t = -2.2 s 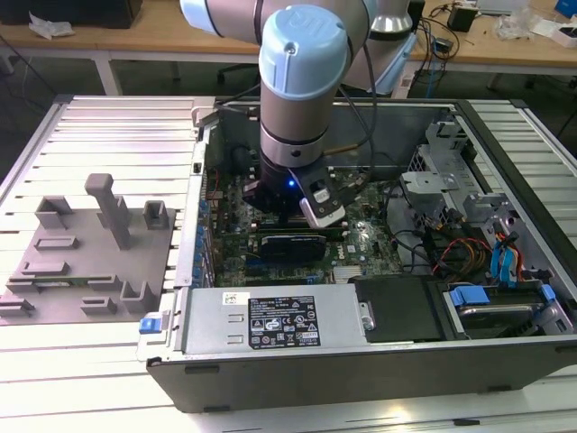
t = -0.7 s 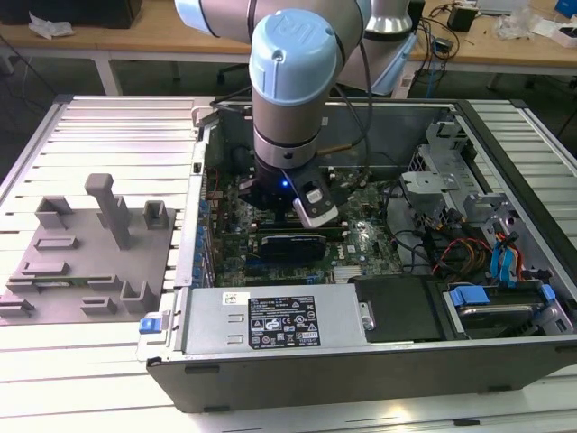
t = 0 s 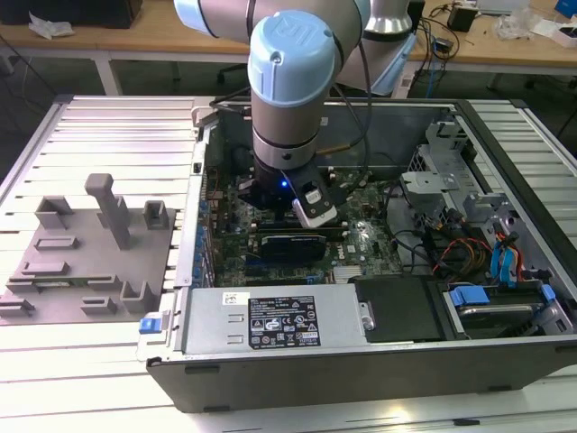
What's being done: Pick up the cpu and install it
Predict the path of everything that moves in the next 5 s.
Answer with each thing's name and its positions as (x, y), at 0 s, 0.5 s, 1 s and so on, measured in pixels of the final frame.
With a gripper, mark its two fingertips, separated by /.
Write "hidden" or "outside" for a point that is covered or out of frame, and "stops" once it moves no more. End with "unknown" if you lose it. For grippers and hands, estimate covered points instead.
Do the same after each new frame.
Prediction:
gripper: (280, 218)/(280, 218) (281, 207)/(280, 207) (281, 195)/(281, 195) (288, 193)/(288, 193) (294, 194)/(293, 194) (296, 202)/(295, 202) (296, 204)/(295, 204) (296, 207)/(296, 207) (289, 213)/(289, 213) (287, 218)/(287, 218) (282, 220)/(282, 220)

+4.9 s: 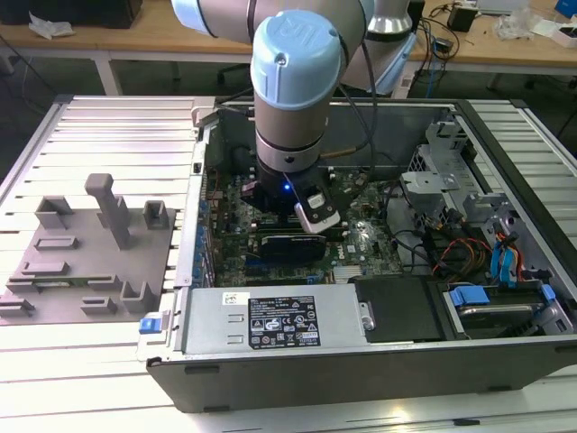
gripper: (284, 220)/(284, 220) (280, 219)/(279, 219) (280, 218)/(279, 218) (281, 218)/(281, 218) (281, 218)/(281, 218) (282, 212)/(281, 212) (283, 207)/(283, 207) (293, 209)/(293, 209) (299, 207)/(299, 207) (299, 201)/(299, 201) (305, 198)/(304, 198)

